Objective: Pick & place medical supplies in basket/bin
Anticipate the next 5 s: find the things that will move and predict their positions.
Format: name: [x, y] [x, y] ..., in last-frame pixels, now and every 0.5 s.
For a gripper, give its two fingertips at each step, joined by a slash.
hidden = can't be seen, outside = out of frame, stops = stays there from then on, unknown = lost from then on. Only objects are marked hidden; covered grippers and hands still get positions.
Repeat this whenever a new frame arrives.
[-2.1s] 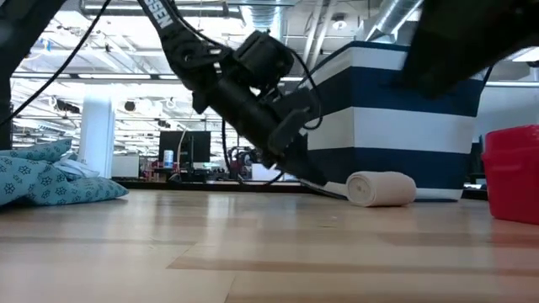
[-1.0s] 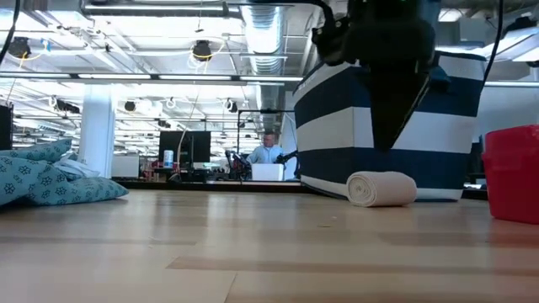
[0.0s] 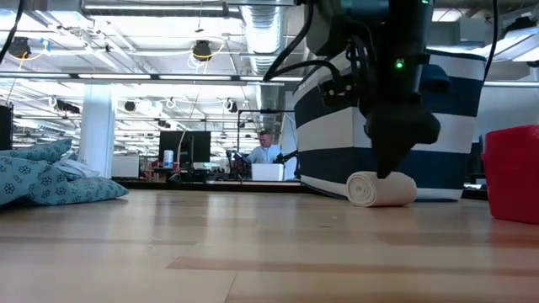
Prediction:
rolled beige bandage: [382, 189] [380, 189] [359, 143] [338, 98] [318, 52] hidden hidden hidden hidden hidden hidden
robot's right gripper: [379, 187]/[375, 170] [374, 189]/[365, 173] [376, 210]/[372, 197] [370, 213]/[371, 208] [285, 74]/[292, 76] [319, 7]/[328, 2] [335, 101]/[345, 98] [339, 93]/[355, 87] [338, 42]/[354, 44] outside [499, 38]/[516, 48]

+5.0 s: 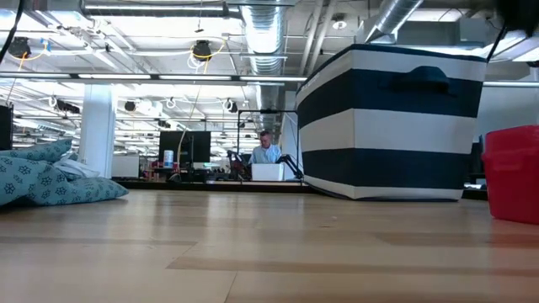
red first aid box: [529, 174] [529, 174] [528, 175] [518, 171] [472, 129] [371, 38] hidden [367, 4] hidden hidden hidden
robot's right gripper: [499, 38]/[516, 48] outside outside outside outside outside outside [327, 10]/[332, 10] [333, 82]/[337, 82] [332, 123]/[337, 123] [325, 123]/[334, 123]

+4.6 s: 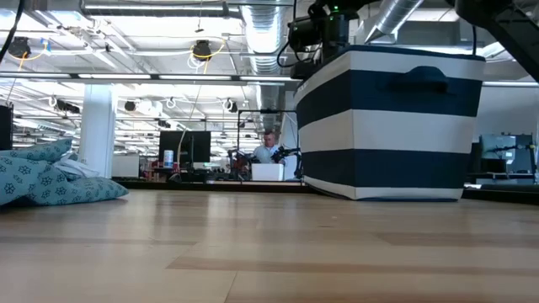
robot's left gripper: outside outside outside outside outside [69, 19]/[69, 19] outside outside [127, 3]/[127, 3] outside [139, 55]/[139, 55]
robot's right gripper: [332, 124]/[336, 124] [321, 123]/[333, 124] [311, 88]/[328, 95] outside outside/[426, 2] outside/[424, 6] [407, 7]/[391, 32] [429, 15]/[408, 33] outside/[424, 17] [437, 20]/[417, 33] outside

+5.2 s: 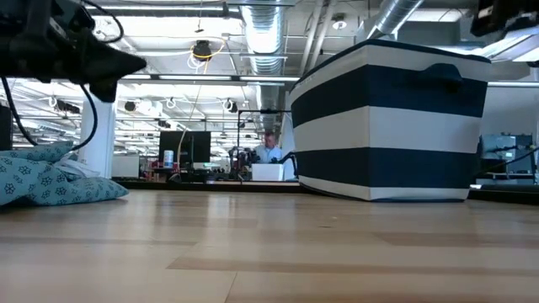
robot's left gripper: [145, 62]/[145, 62] [142, 95]/[142, 95] stops
robot's right gripper: outside outside [516, 17]/[469, 42] [517, 31]/[470, 53] stops

